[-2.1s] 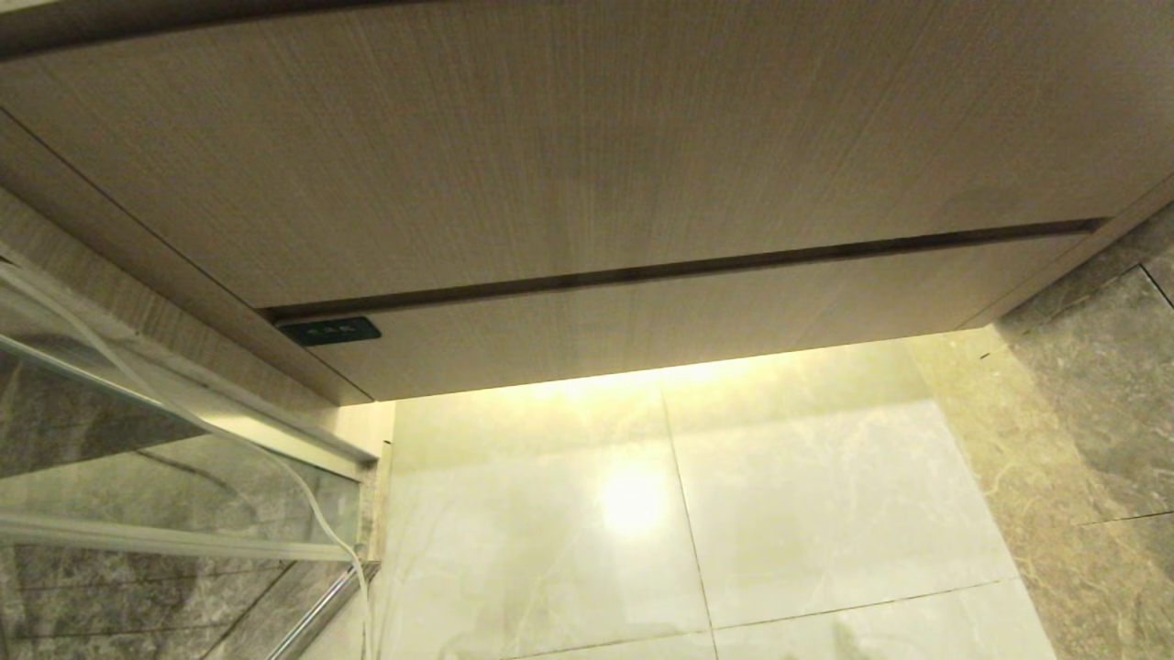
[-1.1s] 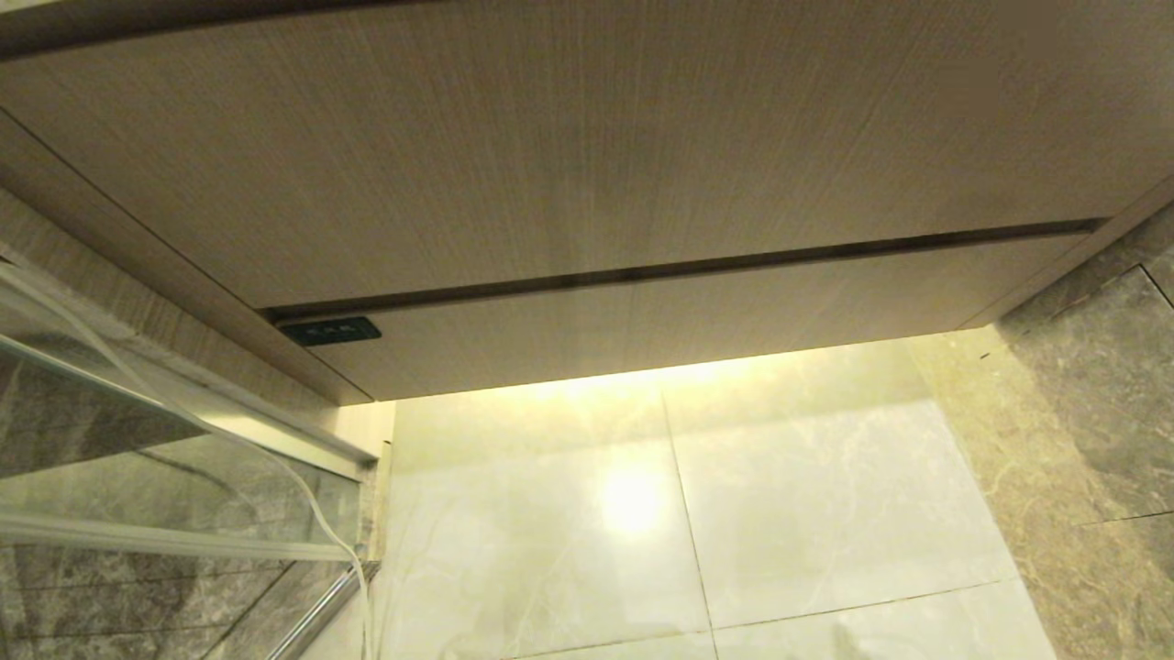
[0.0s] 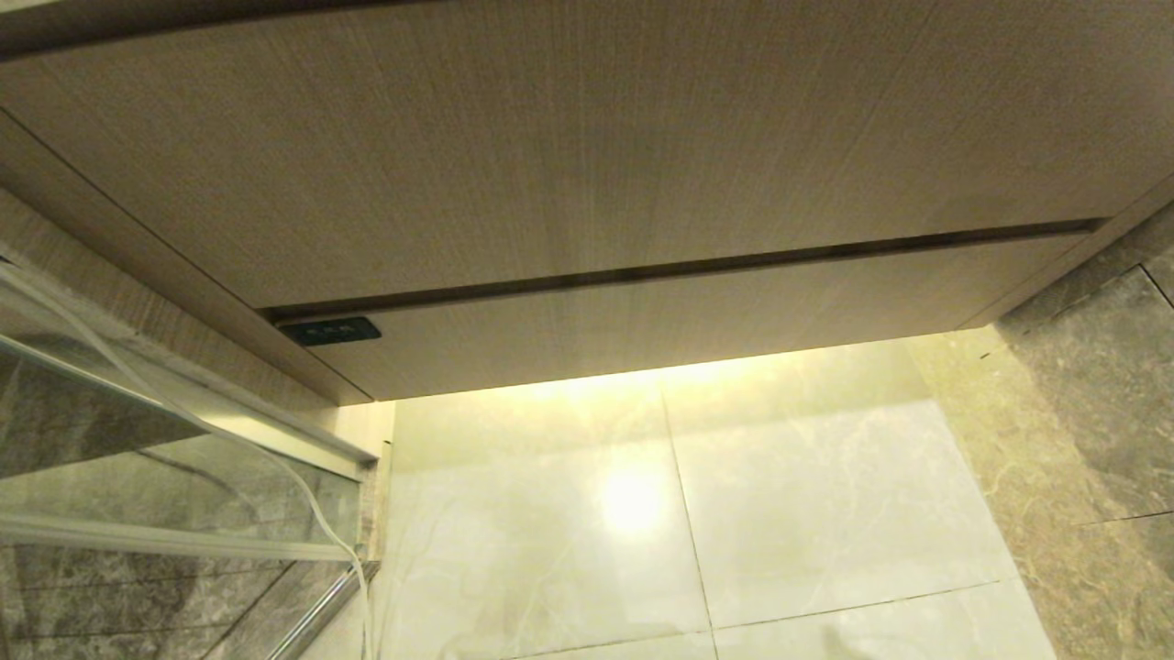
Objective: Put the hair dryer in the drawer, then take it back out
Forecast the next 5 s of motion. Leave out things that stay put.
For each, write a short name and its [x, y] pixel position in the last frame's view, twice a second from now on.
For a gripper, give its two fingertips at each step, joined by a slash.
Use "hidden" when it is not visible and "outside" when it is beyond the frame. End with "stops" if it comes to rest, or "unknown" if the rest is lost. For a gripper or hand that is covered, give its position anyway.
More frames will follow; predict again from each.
robot's right gripper: outside outside outside outside outside outside outside outside outside [1126, 559]/outside [1081, 549]/[1117, 404]

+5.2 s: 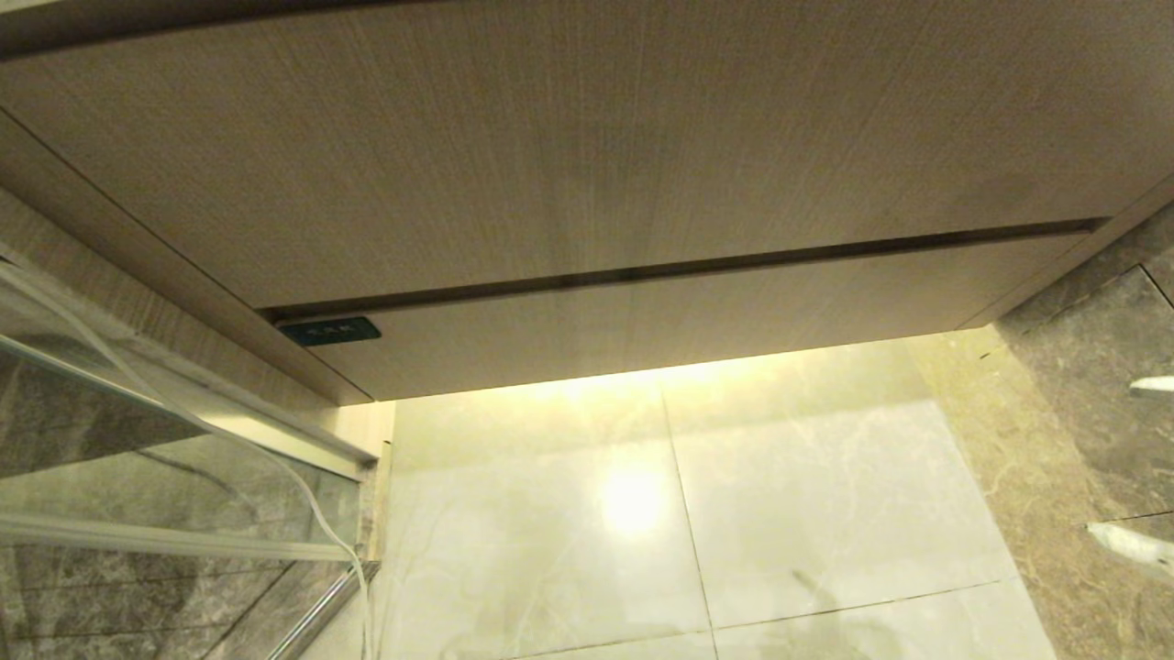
robot's right gripper: [1078, 532]/[1114, 389] [951, 341]/[975, 238] [872, 373]/[879, 271] [864, 411]/[862, 293] [864, 434]/[856, 309] [864, 434]/[856, 309] [935, 521]/[917, 382] [954, 539]/[935, 394] [995, 569]/[979, 412] [1008, 563]/[997, 408] [1017, 567]/[1008, 411]

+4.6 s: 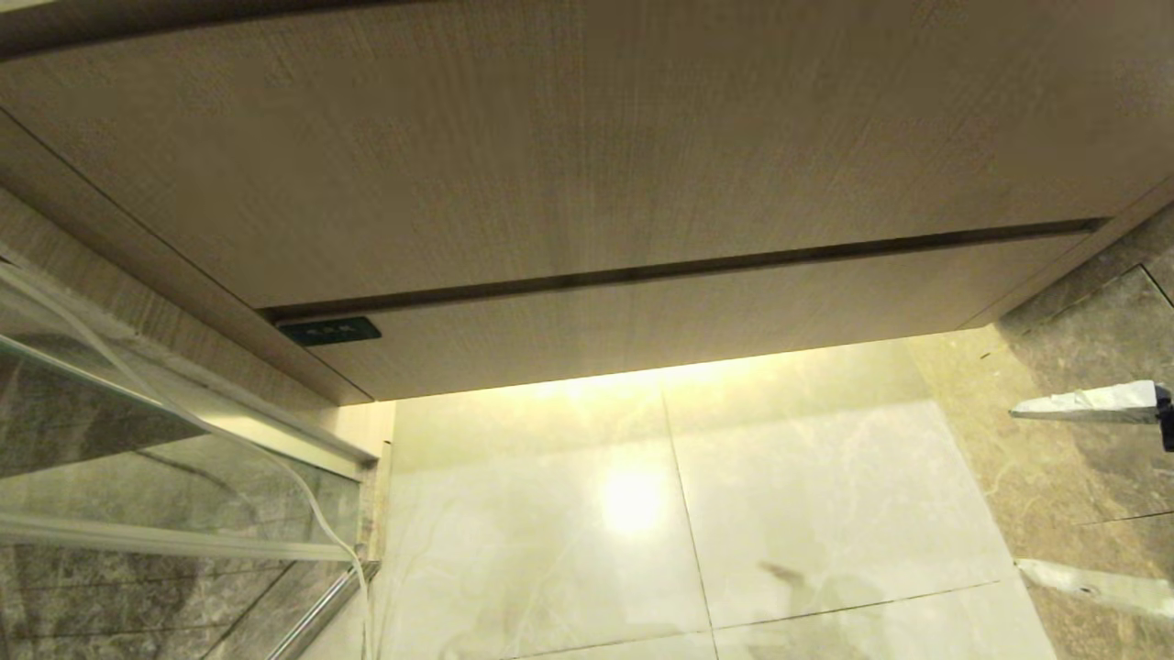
robot's right gripper: [1011, 565]/[1000, 410] [1017, 567]/[1008, 411] [1019, 566]/[1009, 409] [1020, 528]/[1019, 375] [1015, 483]/[1023, 332] [1007, 474]/[1013, 324] [932, 470]/[912, 330] [873, 474]/[835, 348] [860, 442]/[824, 330] [841, 436]/[837, 330] [764, 418]/[785, 324]

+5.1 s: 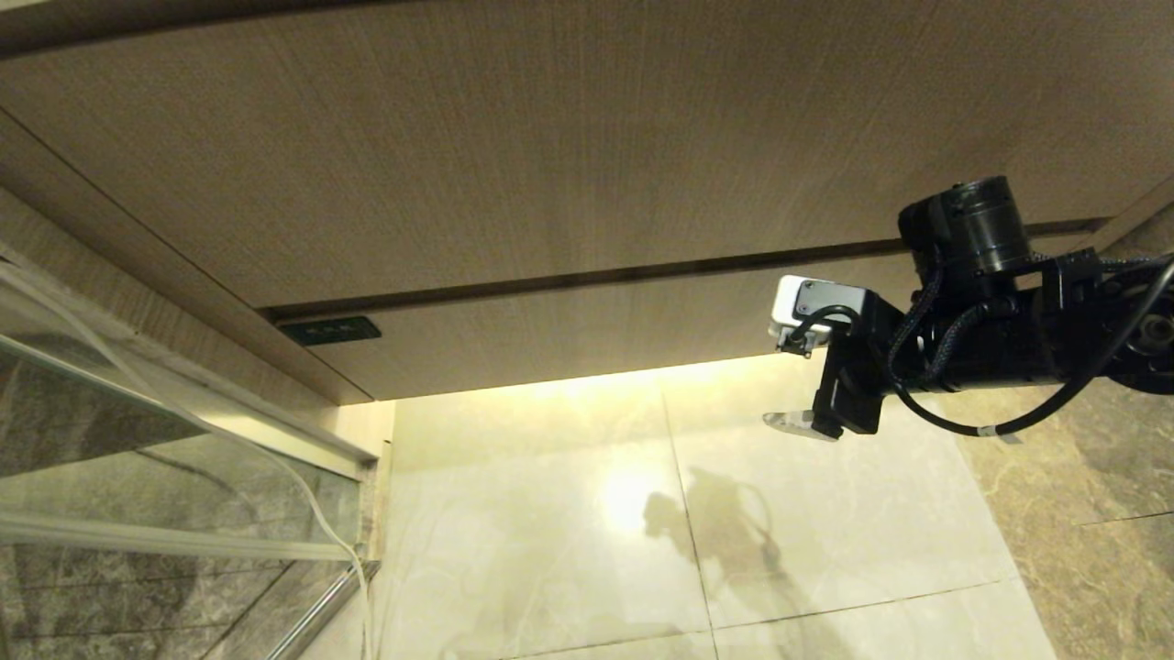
robot's right gripper: [763, 420]/[783, 326] [734, 401]/[737, 303] [734, 404]/[736, 308] [738, 374]/[734, 281] [748, 362]/[746, 273] [752, 359]/[751, 270] [752, 359]/[751, 271] [743, 346]/[744, 260] [732, 340]/[734, 258] [732, 342]/[734, 262] [739, 370]/[735, 290]

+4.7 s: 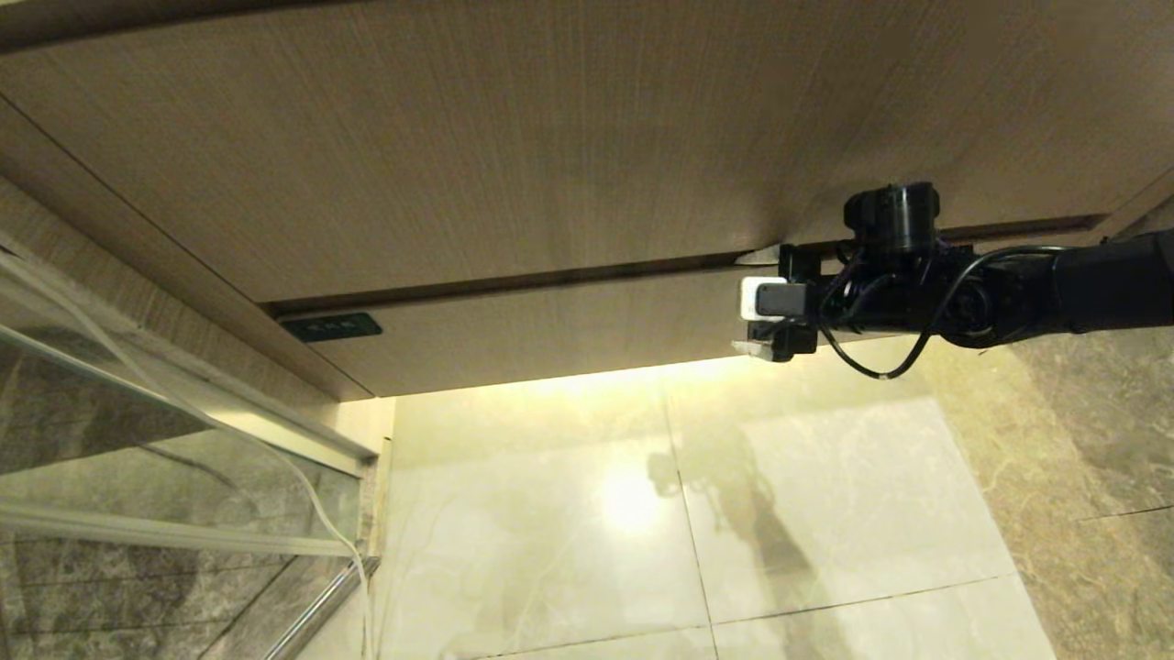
wooden drawer: [682, 321] [683, 329] [686, 363] [689, 378] [687, 360] [688, 370] [690, 386] [692, 403] [694, 420] [698, 437] [699, 447]
white hair dryer: hidden hidden hidden hidden [848, 256] [857, 268] [867, 288] [878, 309] [888, 326] [893, 338] [897, 345]
robot's right gripper: [736, 361]/[735, 282] [740, 375]/[737, 295] [761, 425]/[750, 344] [761, 410]/[753, 327] [786, 413]/[776, 326] [833, 408]/[833, 317] [848, 403]/[850, 309] [900, 410]/[901, 301] [958, 383]/[971, 266] [1035, 396]/[1061, 289] [1024, 405]/[1086, 325]

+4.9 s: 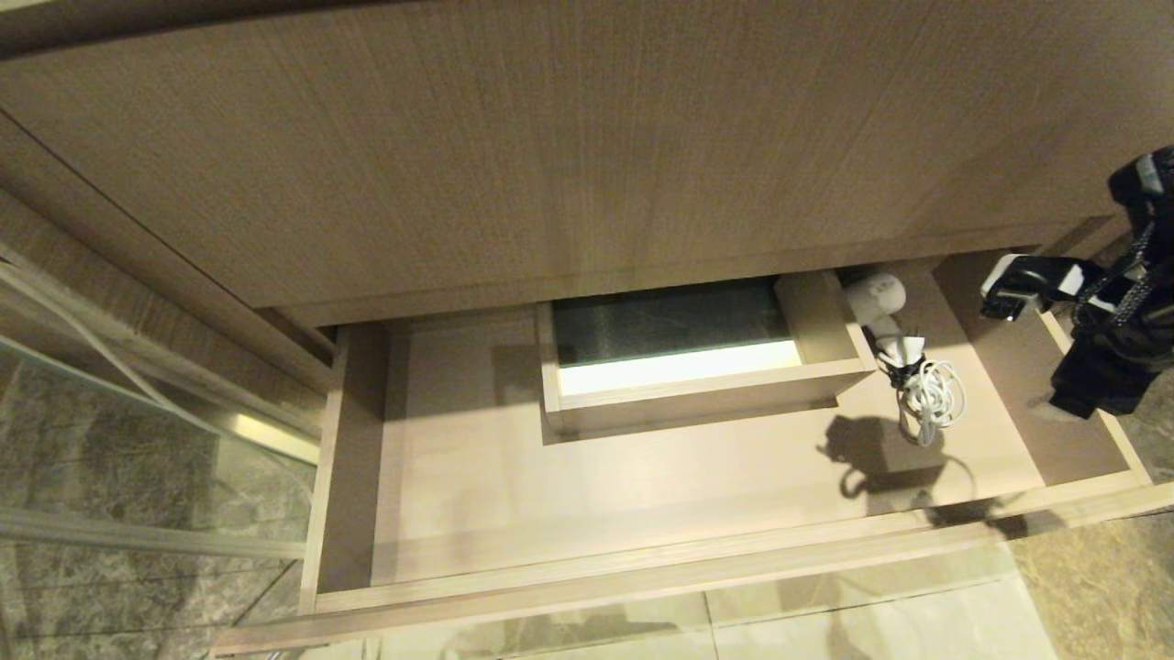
robot's right gripper: [1029, 405]/[1080, 316] [978, 392]/[1048, 330] [943, 386]/[1012, 336] [921, 403]/[989, 362] [907, 408]/[973, 371] [874, 383]/[938, 355] [884, 378]/[949, 353] [876, 380]/[937, 358] [862, 374]/[922, 355] [853, 377]/[910, 359] [854, 377]/[911, 359]

